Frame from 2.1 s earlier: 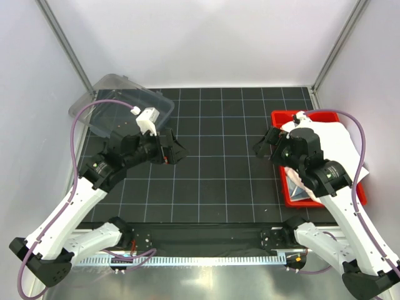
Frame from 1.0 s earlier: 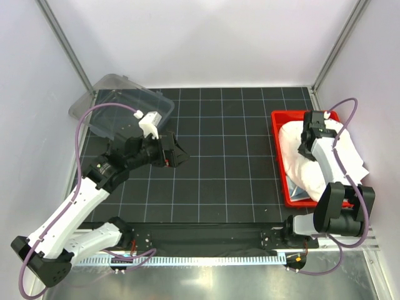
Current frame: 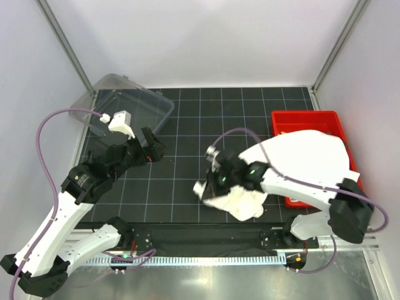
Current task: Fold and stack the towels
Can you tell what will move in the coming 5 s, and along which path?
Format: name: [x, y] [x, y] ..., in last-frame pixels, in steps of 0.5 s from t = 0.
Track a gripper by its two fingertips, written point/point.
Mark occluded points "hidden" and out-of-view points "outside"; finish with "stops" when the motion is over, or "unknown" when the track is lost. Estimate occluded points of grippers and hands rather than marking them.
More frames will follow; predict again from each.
white towel: [289, 170] [274, 177] [262, 180] [262, 180] [259, 181] [234, 172] [212, 169] [211, 175] stops
robot's left gripper: [143, 150]/[165, 145] [153, 152]/[175, 149] [226, 143]/[241, 147] [252, 147]/[264, 152] [267, 152]/[268, 152] [205, 114]/[205, 114] [176, 197]/[176, 197] [164, 177]/[183, 174] [149, 173]/[166, 165] [151, 172]/[167, 164] [153, 172]/[169, 164]
robot's right gripper: [203, 196]/[203, 196] [205, 171]/[219, 170] [308, 135]/[319, 150] [300, 152]/[308, 166] [301, 157]/[301, 157] [263, 111]/[263, 111] [256, 183]/[256, 183] [248, 152]/[255, 154] [210, 159]/[219, 156] [225, 157]/[231, 156] [235, 147]/[243, 144]

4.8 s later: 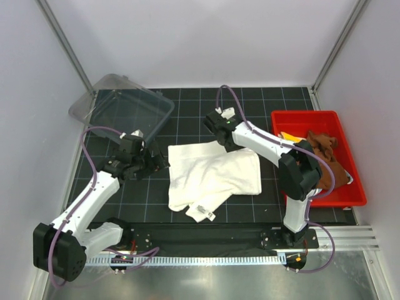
robot's left gripper: [153, 172]/[169, 164] [155, 173]/[171, 165] [157, 170]/[173, 163] [161, 163]/[177, 157] [164, 154]/[180, 148] [166, 152]/[178, 149] [176, 152]/[182, 151] [188, 148]/[199, 146] [170, 142]/[185, 141] [168, 158]/[180, 157] [177, 159]/[177, 159]
robot's right gripper: [237, 149]/[243, 147] [240, 139]/[249, 138] [240, 141]/[249, 141] [235, 146]/[245, 142] [247, 139]/[247, 138] [248, 140]/[249, 140] [248, 139]/[248, 139] [248, 139]/[248, 139] [248, 139]/[248, 139] [248, 139]/[248, 139] [245, 138]/[245, 138]

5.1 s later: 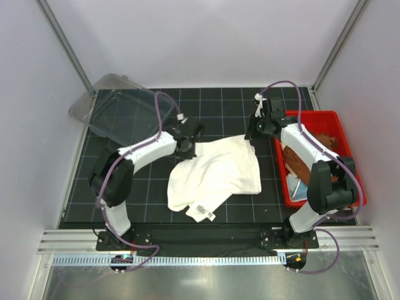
robot's left gripper: [188, 158]/[189, 158] [208, 182]/[222, 191] [226, 172]/[234, 182] [235, 184]/[242, 195] [238, 188]/[244, 198] [238, 191]/[244, 199] [237, 186]/[240, 190] [231, 169]/[231, 169] [208, 166]/[209, 166] [204, 168]/[211, 171] [199, 165]/[204, 166]
robot's right gripper: [247, 138]/[247, 138] [251, 146]/[251, 146] [248, 146]/[248, 146] [250, 144]/[251, 145] [252, 144]/[252, 144] [254, 144]/[254, 144] [254, 144]/[254, 144] [254, 144]/[254, 144] [245, 149]/[246, 149] stops

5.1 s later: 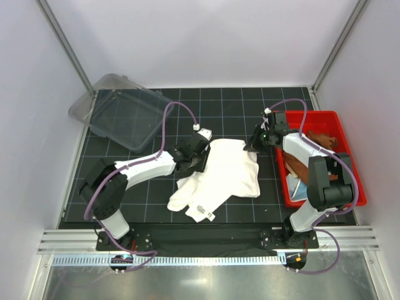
white towel: [219, 177] [218, 176] [217, 176] [217, 168] [213, 150] [226, 156] [229, 161] [227, 143] [215, 115] [204, 131] [222, 144]
robot's left gripper: [198, 164]/[204, 166] [194, 161]/[199, 163] [192, 161]/[196, 161] [191, 147]/[191, 147] [152, 109]/[152, 109] [150, 103]/[150, 103] [146, 115]/[146, 115] [159, 97]/[160, 98] [162, 41]/[162, 41] [86, 90]/[86, 91] [114, 65]/[114, 65]
robot's right gripper: [245, 150]/[245, 150] [245, 150]/[246, 150] [246, 150]/[246, 150] [254, 138]/[254, 138] [311, 103]/[311, 103] [329, 101]/[329, 101] [330, 127]/[331, 126] [300, 93]/[300, 93] [285, 14]/[286, 14] [370, 124]/[371, 124] [357, 59]/[358, 58]

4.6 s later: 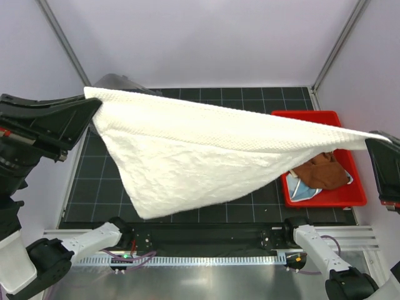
white towel: [204, 148] [227, 143] [220, 136] [214, 113] [214, 117] [211, 143] [217, 156] [217, 137] [217, 136] [217, 144] [218, 155]
robot's left gripper: [100, 92]/[100, 93] [137, 56]/[138, 56] [164, 42]/[165, 42] [171, 46]/[171, 46] [164, 65]/[165, 66] [66, 123]/[66, 123] [139, 48]/[139, 48] [176, 50]/[176, 50] [179, 54]/[179, 54] [172, 87]/[172, 87] [170, 135]/[171, 135]
robot's right gripper: [373, 123]/[373, 123] [331, 38]/[331, 38] [261, 32]/[261, 32] [254, 37]/[254, 37] [263, 65]/[263, 65] [365, 132]/[366, 131] [310, 40]/[310, 40] [264, 52]/[265, 52] [257, 57]/[257, 57] [266, 84]/[267, 84] [268, 132]/[269, 132]

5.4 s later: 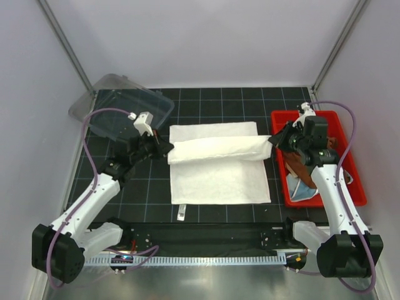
robot's left gripper: [172, 145]/[172, 145] [171, 156]/[171, 156] [173, 171]/[174, 171] [172, 177]/[173, 177] [170, 179]/[173, 179] [167, 176]/[176, 173] [175, 167]/[182, 165] [168, 162]/[175, 159] [171, 179]/[179, 176] [175, 181]/[183, 178] [185, 176]/[192, 174]
robot's right gripper: [271, 139]/[271, 139] [271, 148]/[271, 148] [270, 159]/[271, 159] [267, 171]/[268, 171] [268, 172]/[271, 174] [271, 166]/[274, 169] [235, 152]/[240, 153] [233, 175]/[240, 174] [235, 179]/[243, 179] [226, 168]/[239, 166] [229, 179]/[242, 178]

